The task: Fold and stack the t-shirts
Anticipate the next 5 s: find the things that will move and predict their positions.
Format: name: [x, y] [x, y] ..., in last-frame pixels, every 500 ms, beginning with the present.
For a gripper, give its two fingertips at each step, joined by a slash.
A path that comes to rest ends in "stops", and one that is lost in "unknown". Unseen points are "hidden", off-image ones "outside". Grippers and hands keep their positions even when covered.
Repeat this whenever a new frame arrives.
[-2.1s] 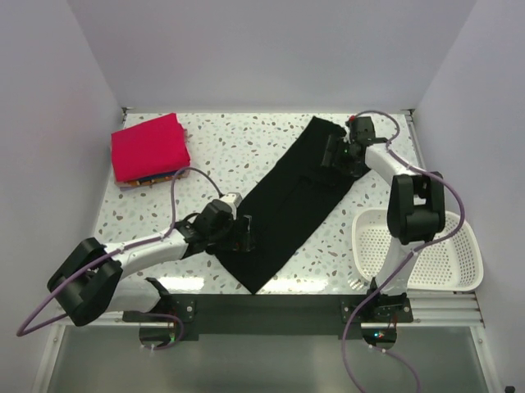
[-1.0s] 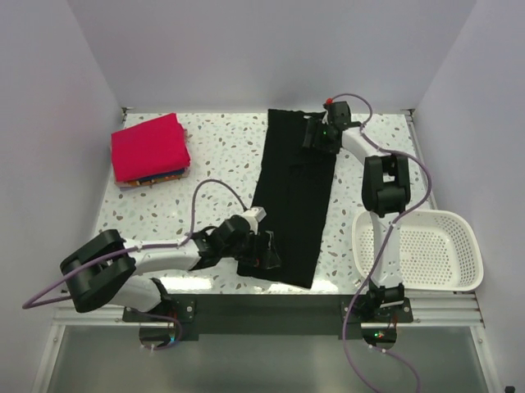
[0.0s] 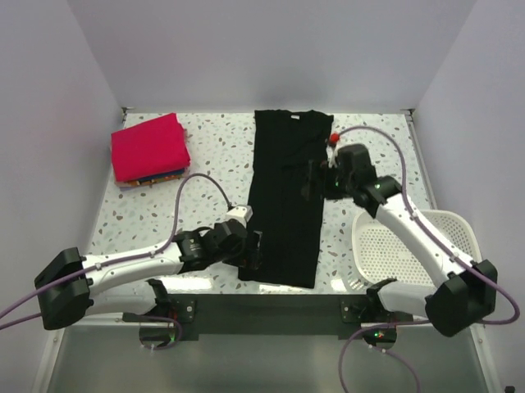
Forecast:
black t-shirt: [287, 197] [287, 197] [287, 197] [287, 197] [287, 197] [287, 197] [287, 195] [288, 186] [289, 177] [290, 169] [290, 165]
robot's left gripper: [236, 252]/[262, 258] [228, 265]/[249, 269] [227, 269]/[247, 272] [231, 271]/[243, 272] [236, 273]/[244, 274] [241, 276]/[242, 276] [245, 270]/[245, 270] [250, 241]/[250, 241] [257, 210]/[257, 210] [262, 183]/[262, 183] [263, 162]/[263, 162]
robot's right gripper: [303, 192]/[328, 191] [303, 266]/[327, 266] [300, 280]/[322, 281] [307, 285]/[316, 285] [307, 286]/[314, 286] [310, 286]/[310, 286] [306, 273]/[306, 273] [313, 245]/[313, 245] [308, 215]/[308, 215] [312, 189]/[312, 189] [316, 177]/[316, 177]

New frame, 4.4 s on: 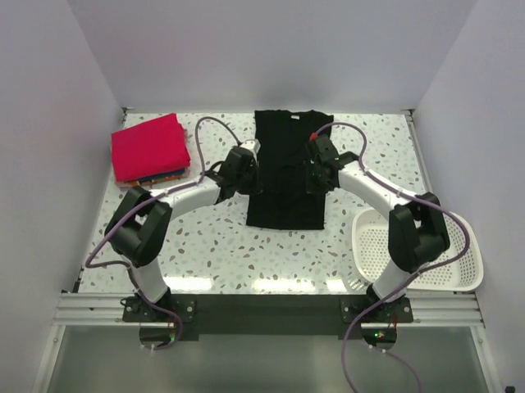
black t-shirt: [290, 170] [290, 165] [290, 163] [290, 163] [290, 163] [290, 163] [290, 163] [290, 163] [294, 171] [293, 195] [289, 213]
robot's left gripper: [262, 187]/[262, 187] [262, 165]/[262, 165] [264, 157]/[264, 157] [237, 167]/[261, 166] [234, 197]/[253, 197] [239, 201]/[256, 201] [243, 206]/[254, 206] [251, 209]/[251, 209] [251, 218]/[251, 218] [244, 245]/[244, 245] [237, 255]/[237, 255]
robot's right gripper: [312, 192]/[312, 192] [315, 177]/[315, 177] [317, 174]/[317, 174] [316, 165]/[335, 167] [316, 205]/[333, 207] [316, 213]/[328, 216] [317, 214]/[322, 215] [318, 215]/[318, 215] [321, 225]/[321, 225] [319, 255]/[319, 255] [312, 274]/[312, 274]

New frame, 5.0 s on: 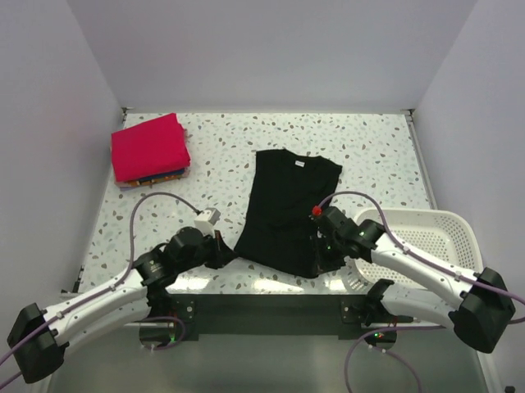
black t-shirt: [290, 213] [281, 210] [286, 206] [289, 202] [290, 197] [292, 192] [294, 181] stops
robot's left gripper: [237, 254]/[237, 254] [237, 230]/[237, 230] [241, 203]/[241, 203] [250, 187]/[250, 187] [251, 170]/[251, 170] [254, 163]/[254, 163] [237, 143]/[260, 142] [242, 176]/[261, 174] [248, 181]/[265, 179] [254, 175]/[270, 174] [271, 178]/[287, 179]
robot's right gripper: [313, 273]/[313, 273] [306, 242]/[306, 242] [325, 211]/[325, 211] [327, 194]/[327, 194] [328, 177]/[328, 177] [327, 168]/[327, 168] [319, 139]/[338, 143] [303, 168]/[318, 171] [300, 187]/[314, 190] stops

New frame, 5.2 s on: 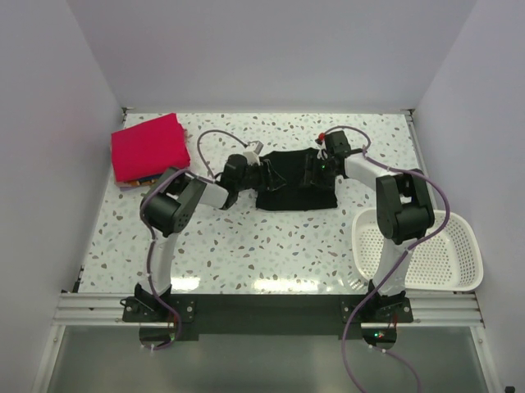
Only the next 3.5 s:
black t-shirt: [296, 180] [290, 180] [246, 156] [207, 138] [166, 121] [160, 130] [155, 138] [152, 144]
robot's left gripper: [278, 181]/[286, 182] [271, 176]/[272, 176] [229, 148]/[230, 148] [198, 119]/[199, 119] [149, 110]/[151, 110] [134, 124]/[136, 124] [102, 138]/[128, 129] [110, 137]/[141, 129]
robot's right gripper: [300, 188]/[312, 191] [296, 191]/[312, 194] [299, 196]/[316, 198] [299, 202]/[315, 203] [298, 203]/[314, 204] [296, 204]/[312, 205] [296, 201]/[313, 201] [301, 186]/[321, 186]

